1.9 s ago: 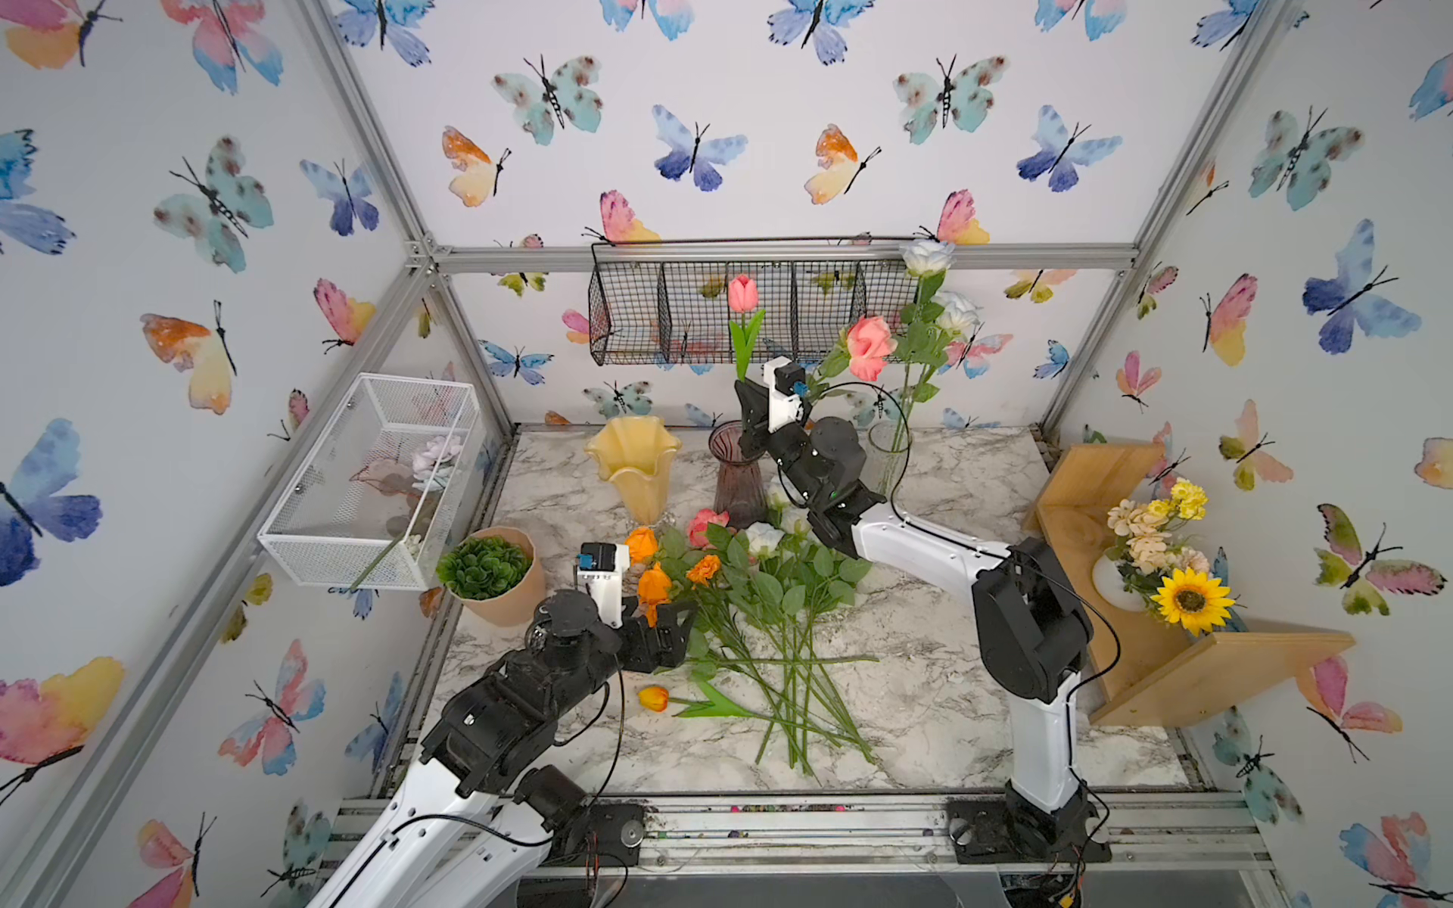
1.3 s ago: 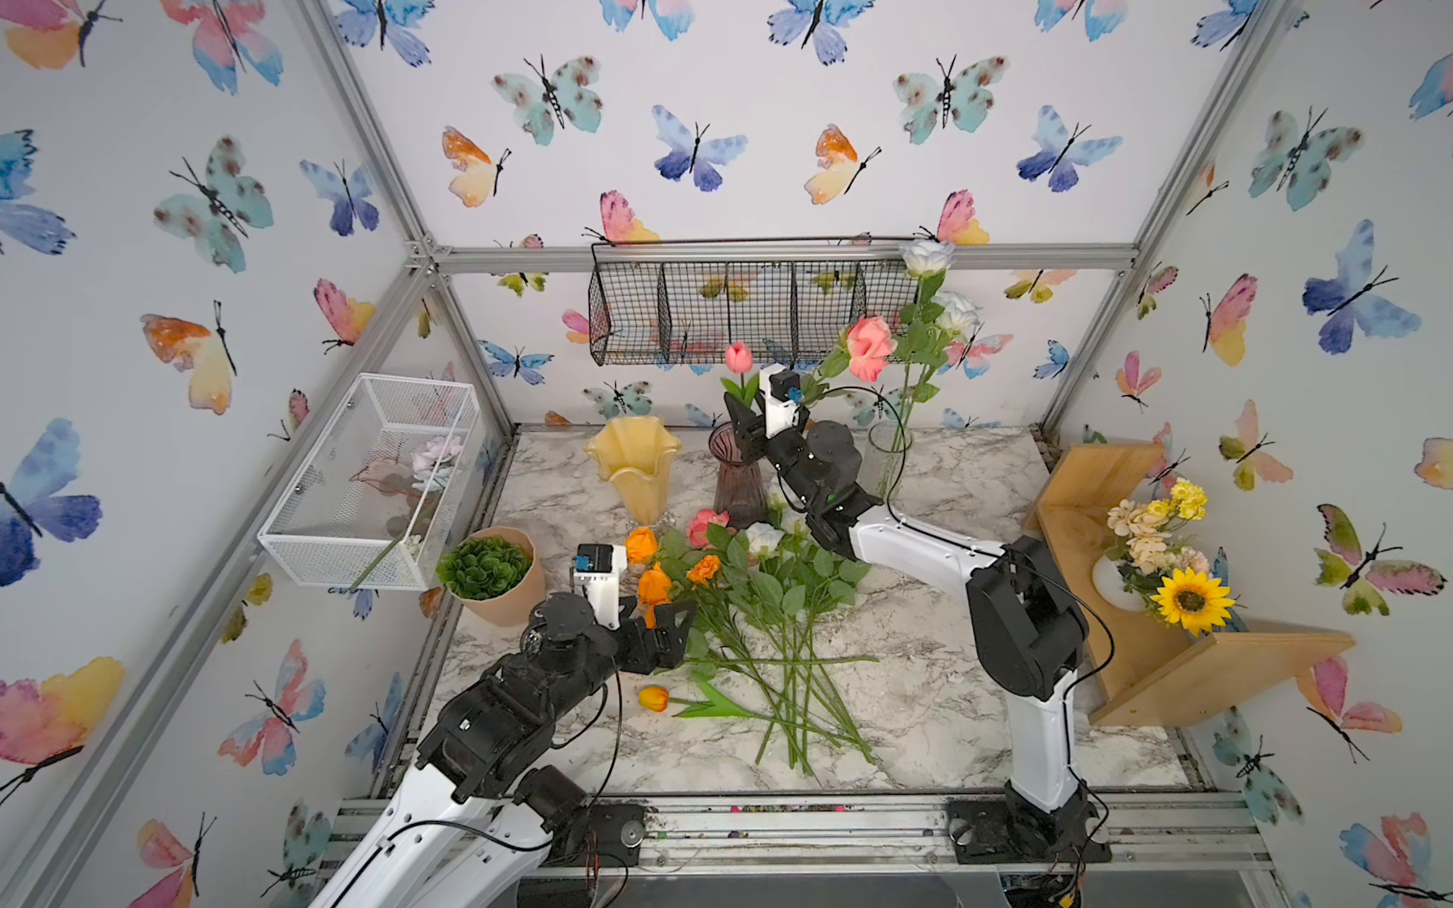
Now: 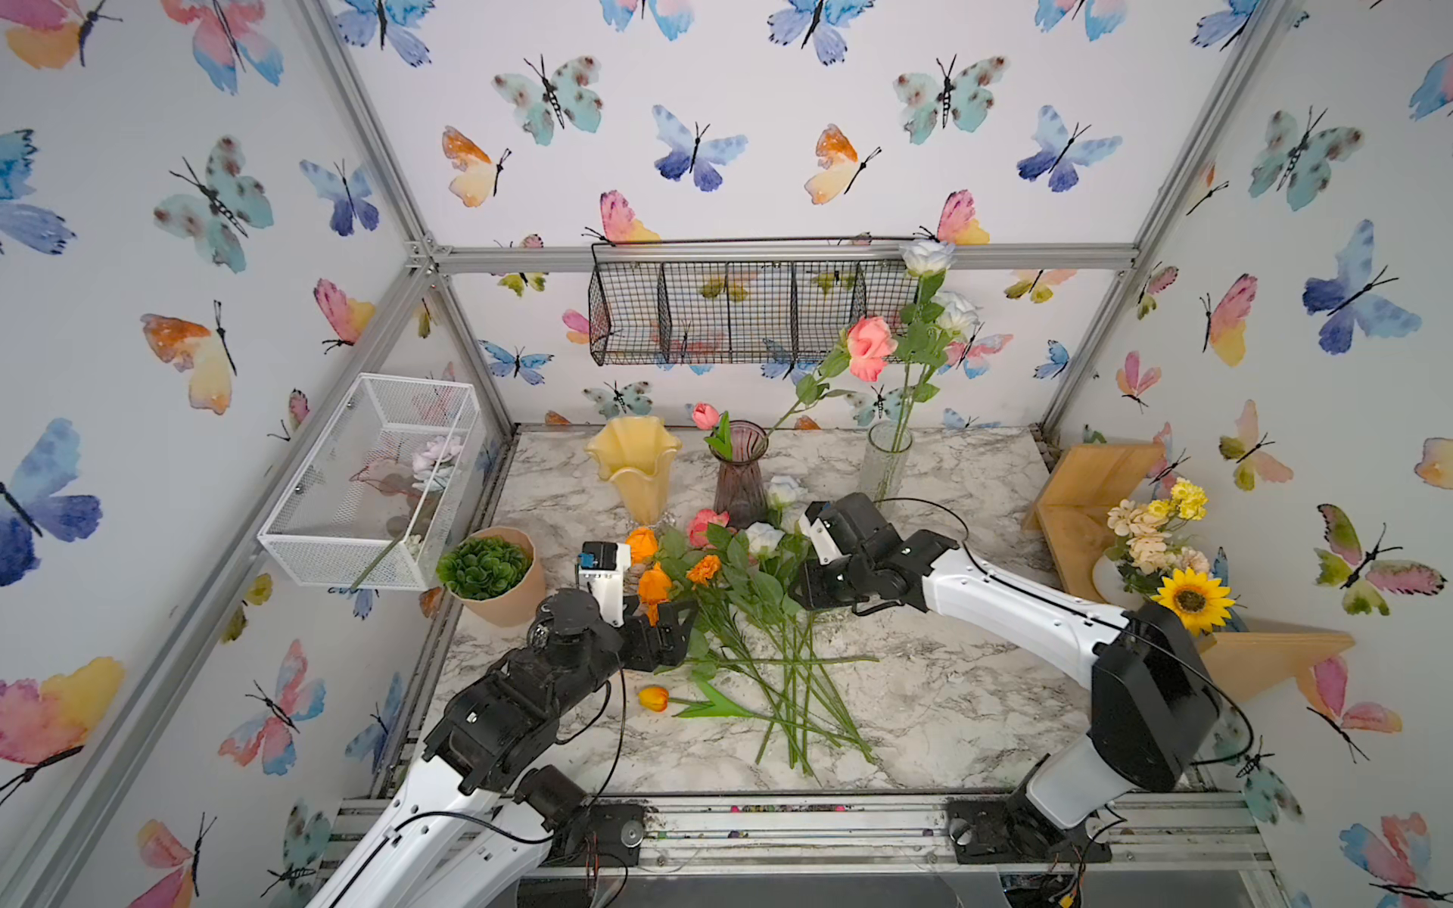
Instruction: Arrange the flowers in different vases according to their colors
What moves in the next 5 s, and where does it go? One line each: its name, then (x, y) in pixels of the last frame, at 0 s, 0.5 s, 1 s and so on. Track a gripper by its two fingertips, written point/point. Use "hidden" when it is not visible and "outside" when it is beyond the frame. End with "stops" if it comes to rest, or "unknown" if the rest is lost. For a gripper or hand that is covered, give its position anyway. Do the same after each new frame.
coral pink rose: (763, 608) (763, 608) (763, 608) (761, 604) (759, 578) (754, 529) (736, 388) (735, 255) (738, 262) (738, 346) (711, 360)
robot's right gripper: (787, 594)/(803, 593) (772, 609)/(781, 607) (769, 620)/(780, 618) (765, 615)/(768, 615) (770, 592)/(773, 591) (774, 560)/(777, 558) (754, 477)/(756, 475) (747, 325)/(751, 323) (721, 311)/(724, 309) (724, 377)/(739, 370) (732, 365)/(766, 353)

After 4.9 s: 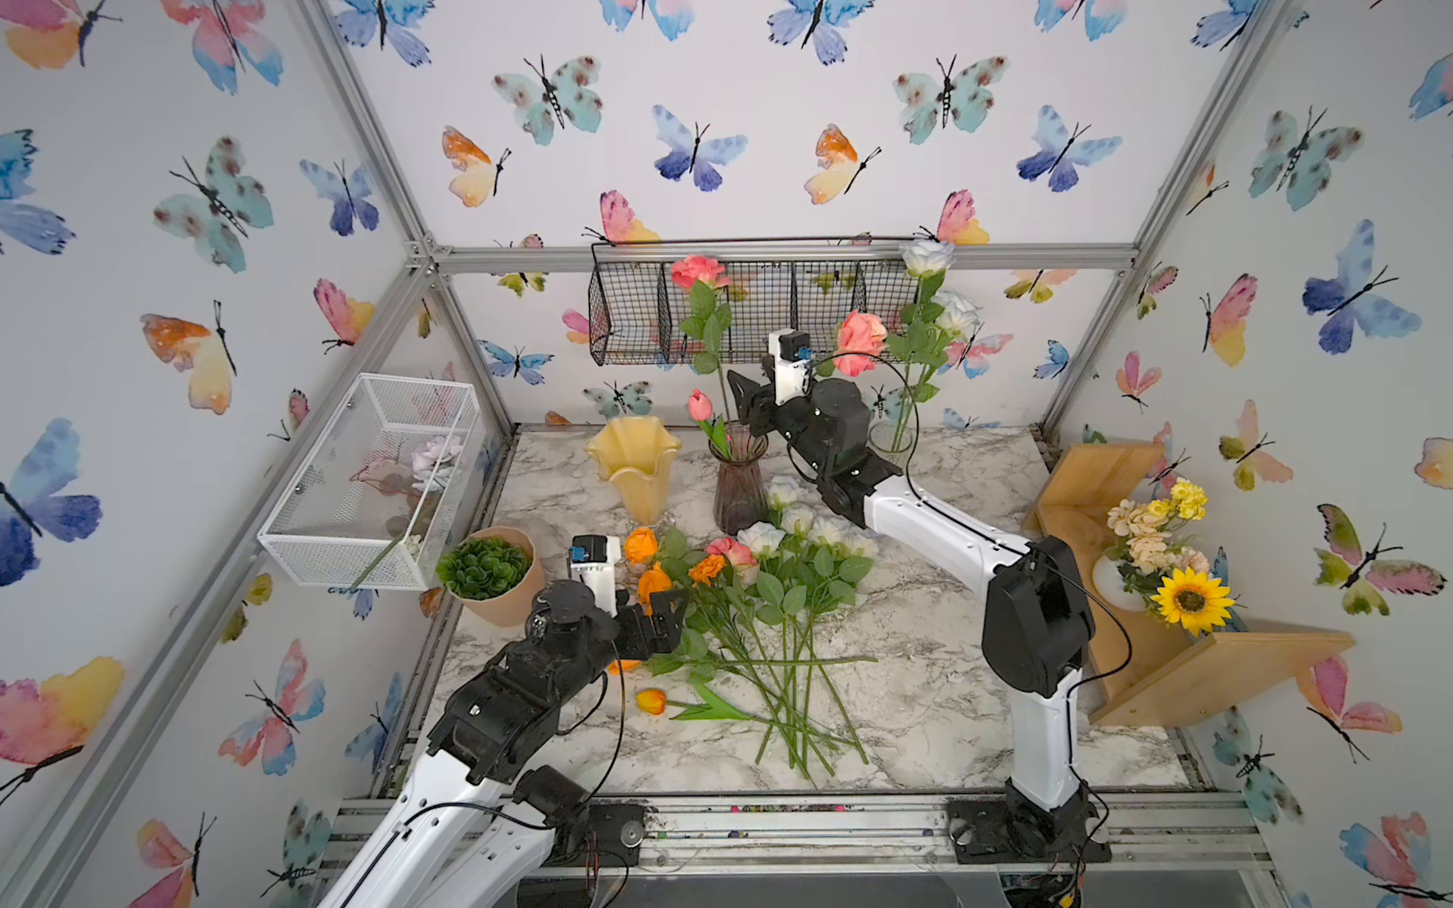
robot's right gripper: (726, 373)/(759, 361) (767, 373)/(799, 361) (764, 545)/(784, 540) (752, 621)/(769, 618) (756, 646)/(772, 644) (747, 649)/(759, 647) (752, 642)/(753, 642) (760, 618)/(761, 618) (752, 639)/(767, 634) (750, 645)/(760, 642) (759, 623)/(761, 622)

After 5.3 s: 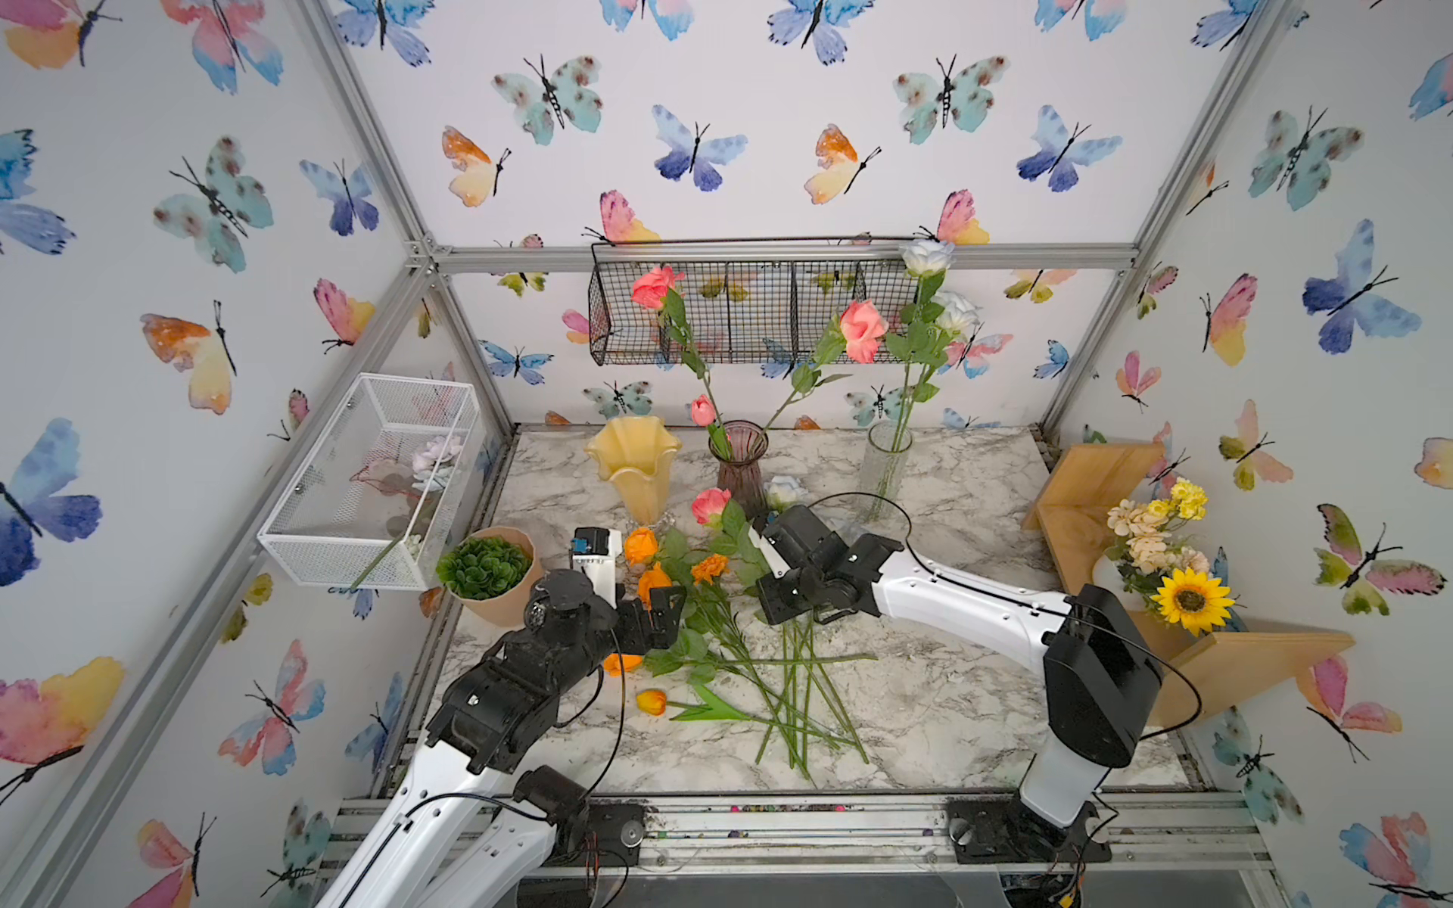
pink rose with broad leaves: (756, 581) (770, 459) (785, 338) (780, 275) (766, 306) (759, 357) (798, 370) (756, 386) stops
robot's right gripper: (763, 600)/(765, 599) (756, 518)/(759, 517) (769, 404)/(773, 403) (760, 316)/(764, 316) (750, 352)/(753, 351) (725, 392)/(755, 384) (741, 375)/(776, 368) (725, 392)/(735, 388) (721, 413)/(749, 401) (769, 435)/(798, 426) (811, 577)/(834, 573)

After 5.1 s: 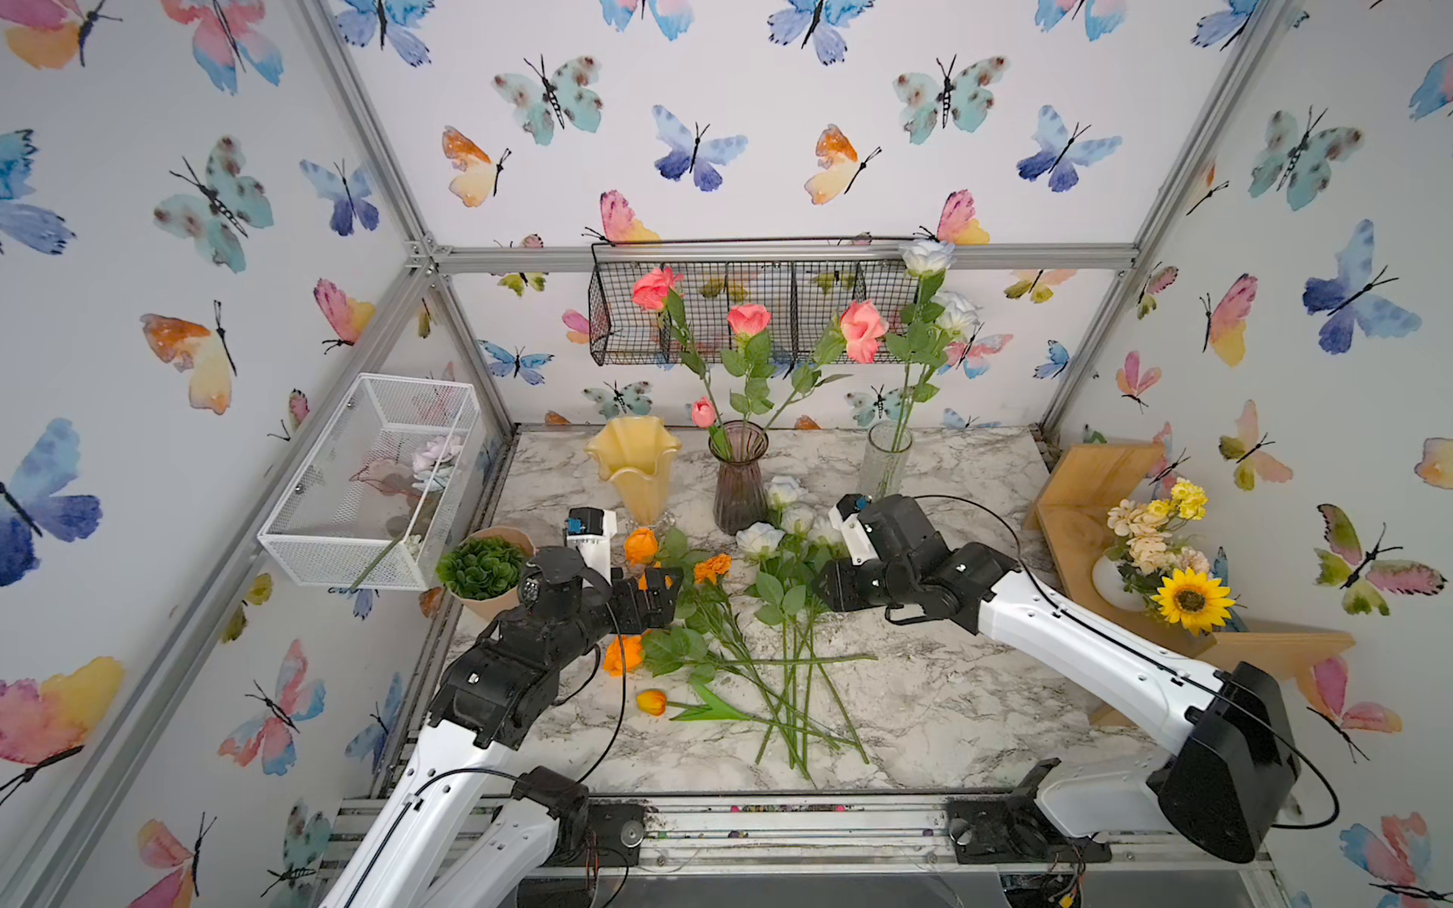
white rose: (792, 613) (792, 613) (791, 614) (793, 612) (793, 586) (792, 566) (790, 561) (860, 470) (997, 395) (1004, 321) (995, 298)
white rose: (817, 604) (817, 604) (816, 604) (812, 599) (807, 580) (805, 573) (813, 602) stops
robot's right gripper: (812, 587)/(832, 585) (802, 632)/(818, 630) (792, 641)/(805, 638) (797, 633)/(800, 633) (797, 587)/(800, 586) (799, 585)/(801, 583) (797, 587)/(799, 585) (856, 520)/(859, 519) (965, 449)/(969, 449) (1009, 326)/(1013, 327) (959, 329)/(962, 329)

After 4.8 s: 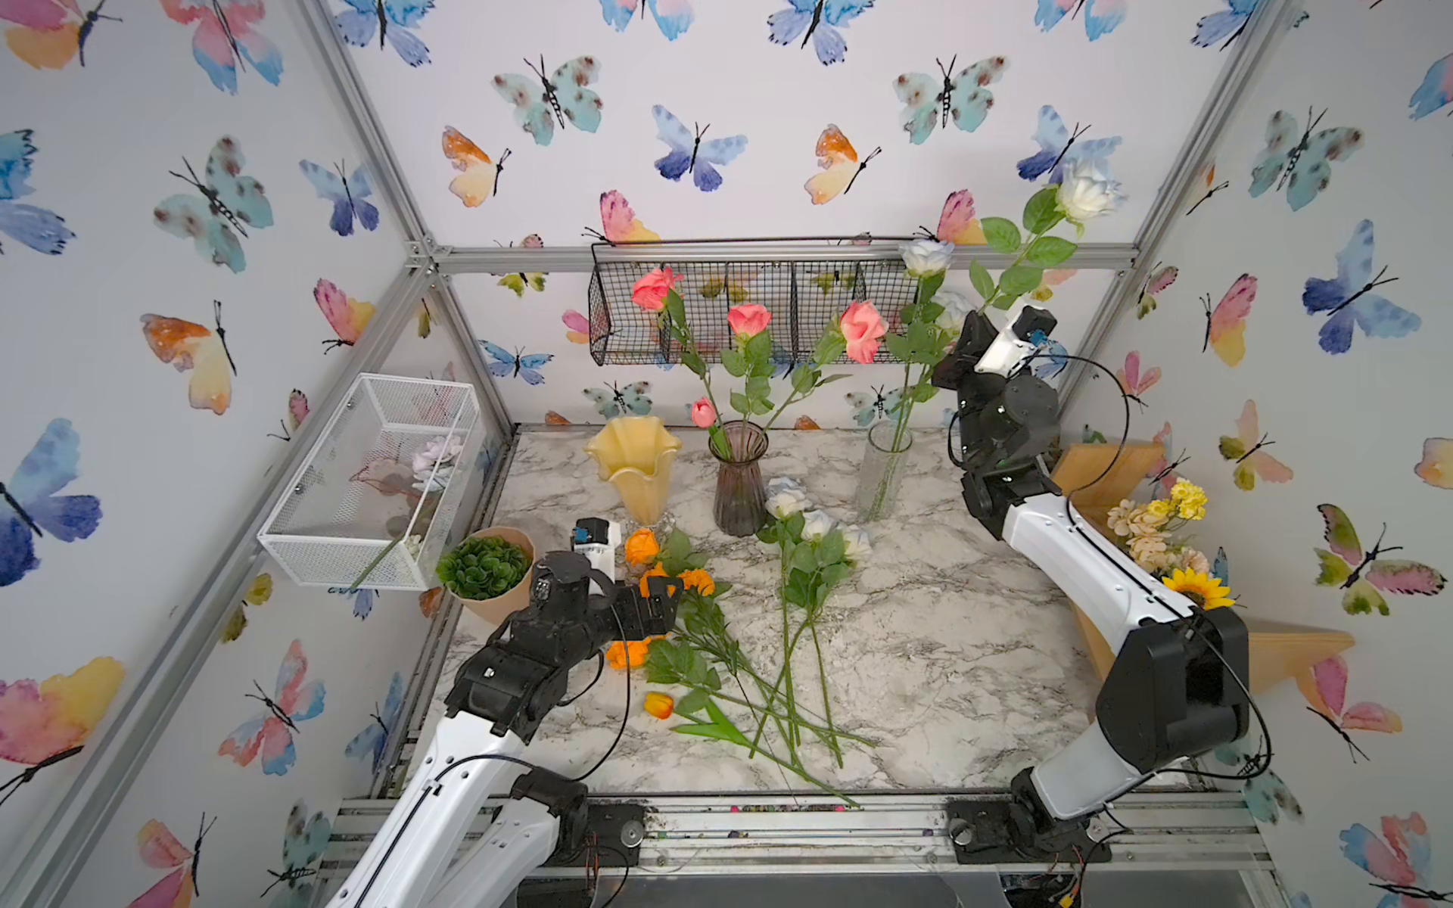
white rose: (1008, 277) (976, 330) (946, 393) (942, 406) stops
robot's right gripper: (970, 313)/(974, 314) (946, 361)/(950, 362) (913, 394)/(938, 398) (922, 400)/(956, 406) (910, 473)/(937, 480) (837, 594)/(858, 601) (814, 619)/(834, 625) (810, 633)/(824, 637) (807, 634)/(818, 637) (807, 634)/(810, 635) (819, 605)/(822, 605)

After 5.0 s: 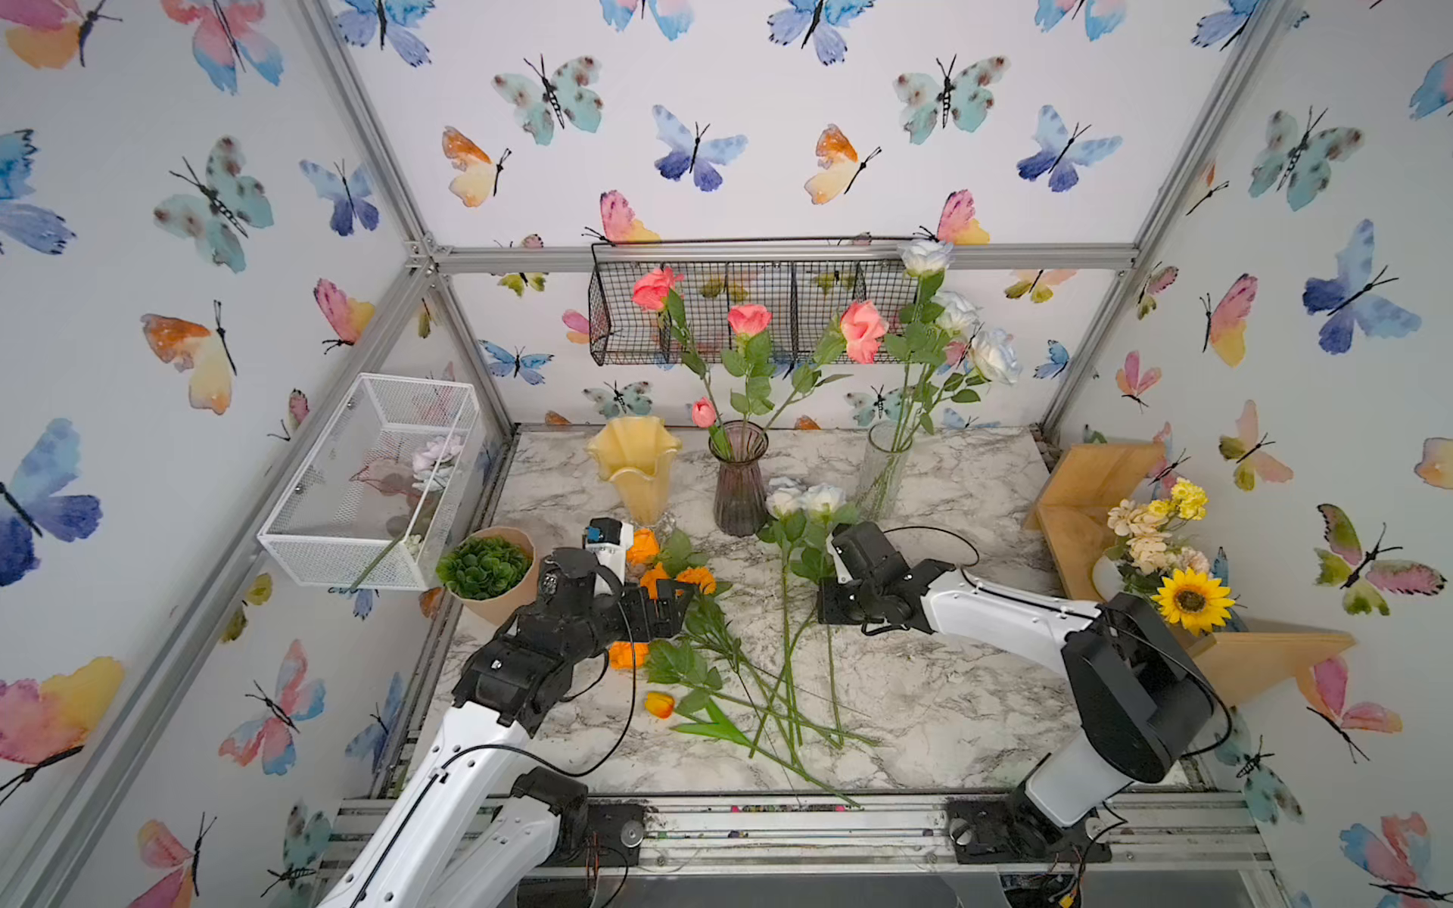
white rose: (822, 583) (840, 522) (881, 447) (981, 363) (994, 318) (992, 316) (975, 358) (952, 376) (929, 378) (926, 400) (931, 402)
robot's right gripper: (819, 605)/(822, 605) (830, 559)/(833, 559) (859, 498)/(862, 497) (935, 407)/(939, 407) (957, 340)/(961, 341) (952, 326)/(956, 326) (928, 366)/(941, 368) (904, 373)/(948, 380) (885, 389)/(928, 391) (881, 417)/(923, 420) (900, 458)/(949, 462)

